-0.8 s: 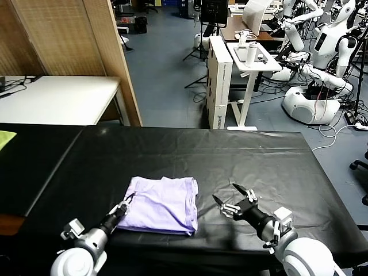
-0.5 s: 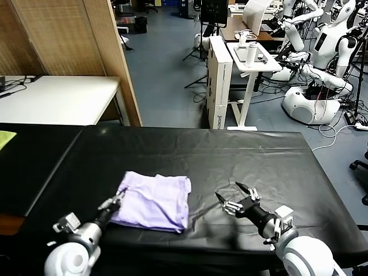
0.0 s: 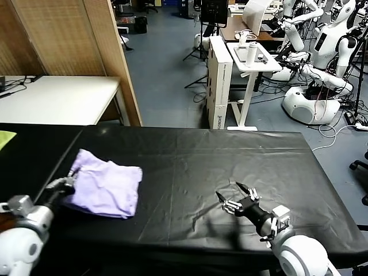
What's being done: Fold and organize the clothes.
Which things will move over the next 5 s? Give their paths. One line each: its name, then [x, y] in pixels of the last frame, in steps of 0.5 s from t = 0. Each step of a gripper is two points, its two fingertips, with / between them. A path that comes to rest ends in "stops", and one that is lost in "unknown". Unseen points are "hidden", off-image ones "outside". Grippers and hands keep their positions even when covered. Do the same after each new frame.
folded lavender shirt: [105, 187] [90, 182] [125, 187] [141, 189] [143, 190] [150, 191] [164, 192] [177, 193] [183, 194] stops
robot's left gripper: [89, 171]/[92, 170] [74, 157]/[77, 157] [153, 176]/[156, 176] [166, 180]/[181, 177] [141, 172]/[160, 168] [132, 176]/[151, 170] [127, 176]/[146, 170] [127, 180]/[146, 174] [123, 174]/[144, 171] [115, 180]/[138, 181] [108, 198]/[133, 199]
robot's right gripper: [237, 181]/[216, 190] [236, 183]/[215, 193] [236, 184]/[215, 193] [220, 190]/[200, 194] [189, 190]/[171, 192] [179, 194]/[176, 195] [220, 189]/[212, 191] [229, 186]/[211, 199] [239, 172]/[217, 182] [265, 178]/[240, 184] [283, 208]/[254, 211]

